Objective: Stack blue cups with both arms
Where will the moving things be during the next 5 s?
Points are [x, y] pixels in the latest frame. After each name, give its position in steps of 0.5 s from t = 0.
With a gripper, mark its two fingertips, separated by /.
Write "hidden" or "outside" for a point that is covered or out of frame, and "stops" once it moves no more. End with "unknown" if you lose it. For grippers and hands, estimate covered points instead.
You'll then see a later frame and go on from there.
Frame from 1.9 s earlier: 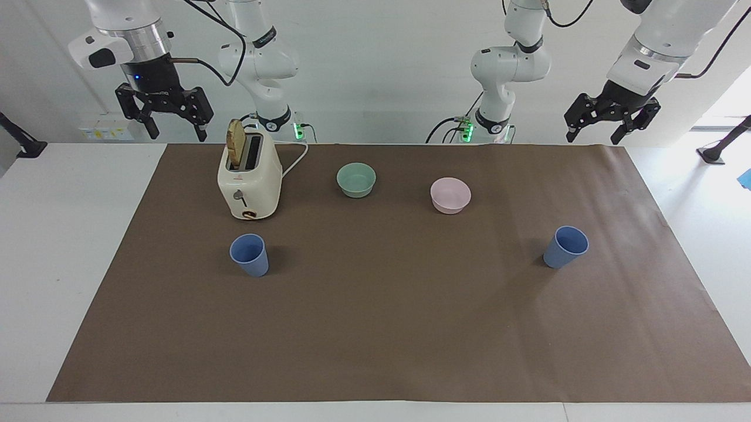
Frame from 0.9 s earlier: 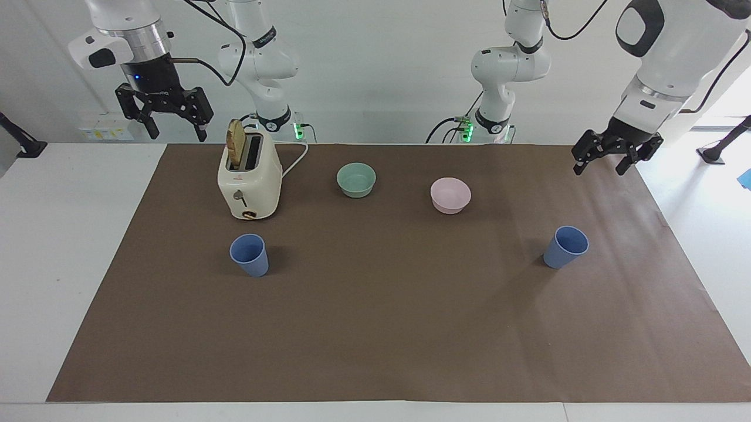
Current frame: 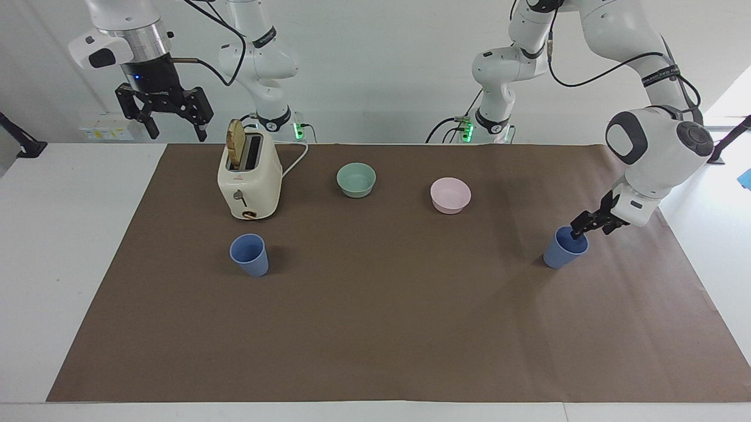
blue cup: [566, 247] [564, 247] [562, 244] [523, 239] [437, 242] [411, 250] [405, 252] stops
robot's left gripper: [576, 237]/[605, 232] [568, 243]/[584, 240] [579, 244]/[581, 244] [541, 232]/[542, 232] [442, 239]/[443, 239] [423, 248]/[424, 247] [417, 249]/[418, 249] [414, 252]/[420, 251] [420, 253]/[450, 246] [488, 232]/[522, 225] [544, 211]/[583, 209]
robot's right gripper: [157, 136]/[202, 139] [157, 136]/[202, 139] [157, 136]/[202, 139] [157, 136]/[202, 139] [157, 136]/[202, 139] [157, 136]/[202, 139] [157, 136]/[202, 139] [157, 136]/[202, 139] [159, 135]/[204, 137] [173, 157]/[215, 159] [193, 218]/[231, 219]

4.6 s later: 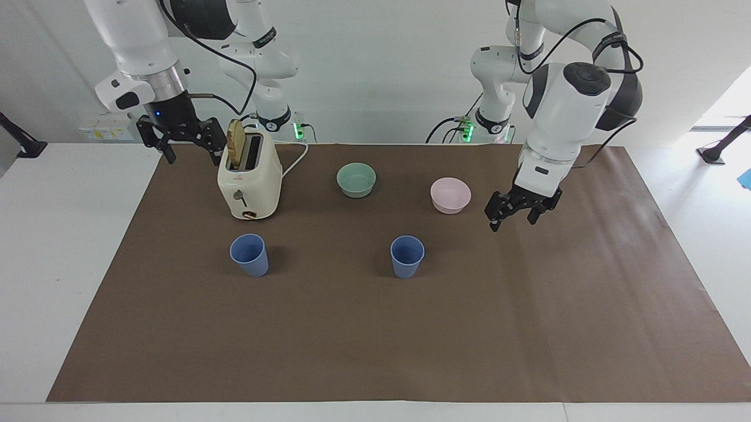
blue cup: [250, 254] [250, 254] [250, 254] [250, 254] [249, 257] [262, 260] [309, 251] [371, 231] [400, 222] [404, 232] [406, 236]
robot's left gripper: [496, 229]/[531, 222] [548, 208]/[586, 207] [559, 174]/[599, 175] [564, 146]/[606, 146] [561, 144]/[602, 145] [560, 141]/[601, 142] stops
robot's right gripper: [175, 163]/[217, 164] [194, 224]/[232, 225] [208, 250]/[244, 251] [213, 252]/[247, 253] [223, 261]/[243, 261] [239, 264]/[241, 264] [293, 254]/[294, 254] [357, 230]/[359, 229] [383, 223]/[384, 223] [388, 236]/[389, 236] [389, 238]/[391, 238]

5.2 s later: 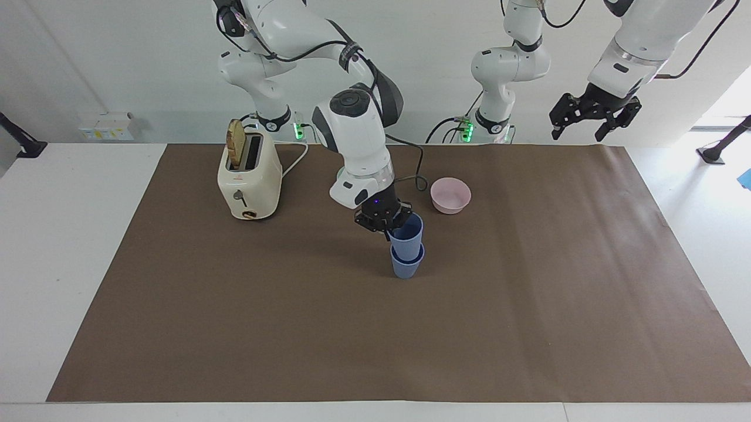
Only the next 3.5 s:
robot's right gripper: [389, 239]/[391, 238] [388, 244]/[389, 244] [381, 247]/[396, 245] [368, 247]/[403, 242] [329, 234]/[367, 233] [266, 214]/[306, 216] [203, 186]/[248, 189] [141, 165]/[188, 166]

